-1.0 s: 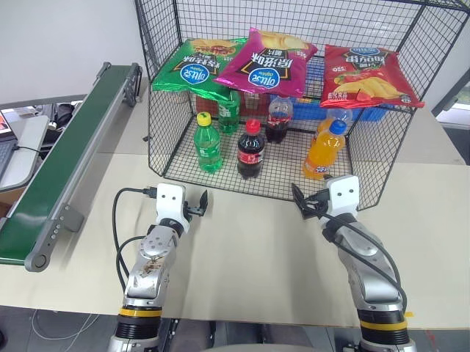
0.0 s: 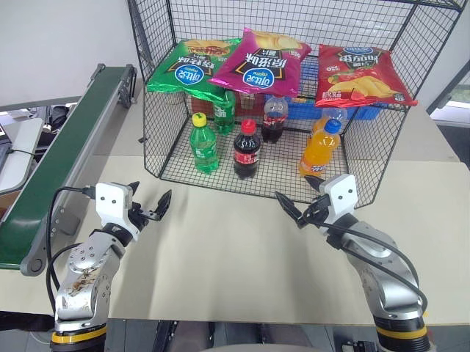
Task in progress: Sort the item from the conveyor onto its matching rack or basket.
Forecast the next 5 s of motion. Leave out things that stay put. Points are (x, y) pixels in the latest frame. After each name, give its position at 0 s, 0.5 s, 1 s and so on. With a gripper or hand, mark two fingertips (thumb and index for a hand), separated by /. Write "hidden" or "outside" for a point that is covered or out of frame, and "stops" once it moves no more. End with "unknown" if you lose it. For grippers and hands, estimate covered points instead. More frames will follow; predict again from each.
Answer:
red-capped cola bottle: (247, 150) hidden hidden (80, 49) (88, 67) (74, 86) (51, 109) (31, 139) (33, 163) (67, 166) (101, 169)
left gripper: (140, 181)/(171, 189) (134, 182)/(167, 189) (133, 180)/(166, 189) (110, 179)/(146, 184) (65, 173)/(106, 173) (15, 175)/(61, 167) (1, 186)/(46, 175) (0, 192)/(29, 180) (15, 190)/(37, 182) (52, 180)/(80, 178) (89, 171)/(124, 175)
right gripper: (275, 191)/(304, 175) (266, 194)/(293, 177) (261, 192)/(288, 174) (247, 183)/(273, 161) (222, 169)/(241, 137) (207, 152)/(221, 112) (204, 150)/(217, 109) (196, 147)/(206, 101) (200, 153)/(210, 106) (213, 167)/(225, 124) (226, 181)/(239, 142)
human hand: outside outside outside (66, 31)/(73, 25) (78, 43)/(88, 38) (73, 54)/(87, 48) outside outside outside outside outside

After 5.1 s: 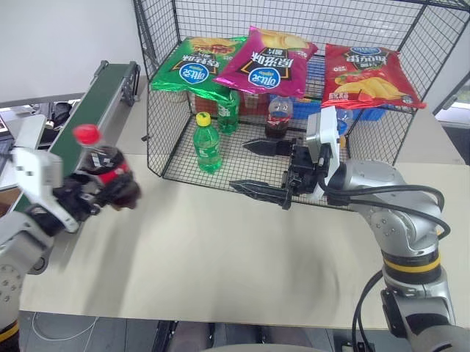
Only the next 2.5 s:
red-capped cola bottle: (108, 169) (201, 160) (254, 150) (264, 149) stops
left gripper: (97, 169)/(132, 174) (190, 156)/(219, 172) (245, 147)/(267, 162) (253, 145)/(276, 160) (241, 144)/(264, 164) (203, 138)/(224, 161)
right gripper: (229, 184)/(242, 145) (251, 174)/(278, 149) (263, 169)/(297, 153) (260, 174)/(293, 159) (265, 173)/(297, 157) (281, 177)/(311, 158)

